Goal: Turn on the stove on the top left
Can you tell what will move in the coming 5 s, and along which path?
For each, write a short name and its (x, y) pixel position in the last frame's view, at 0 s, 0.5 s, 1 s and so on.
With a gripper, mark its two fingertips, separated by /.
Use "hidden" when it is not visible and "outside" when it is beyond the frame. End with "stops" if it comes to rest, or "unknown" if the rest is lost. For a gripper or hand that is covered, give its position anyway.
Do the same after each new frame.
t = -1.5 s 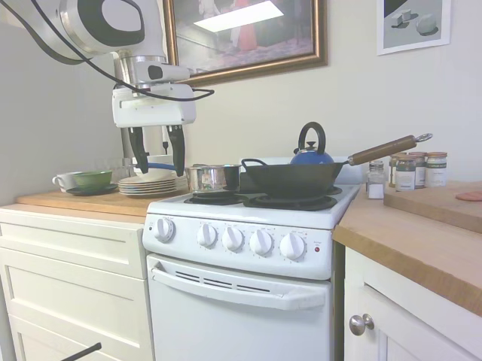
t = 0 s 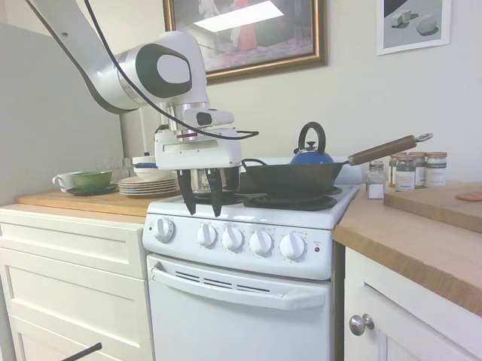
gripper: (216, 212)/(194, 210) (214, 211)/(204, 210) (216, 218)/(216, 218) (220, 226)/(220, 226) (224, 229)/(224, 229) (227, 225)/(227, 225) (230, 226)/(230, 226) (234, 229)/(234, 229) (232, 230)/(232, 230) (230, 229)/(230, 229) (222, 229)/(222, 229)

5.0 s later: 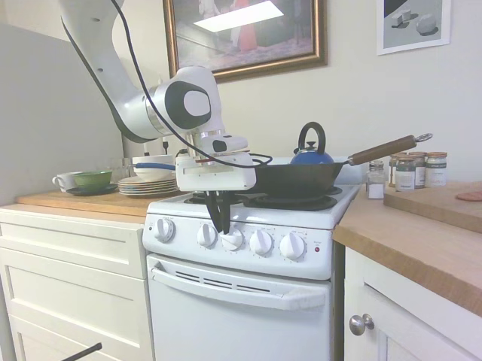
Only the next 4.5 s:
gripper: (222, 229)/(222, 229) (226, 230)/(226, 230) (225, 230)/(225, 230) (224, 234)/(224, 234) (223, 238)/(223, 238) (224, 242)/(224, 242) (223, 242)/(223, 242) (217, 227)/(217, 227) (212, 215)/(210, 215) (217, 214)/(205, 212)

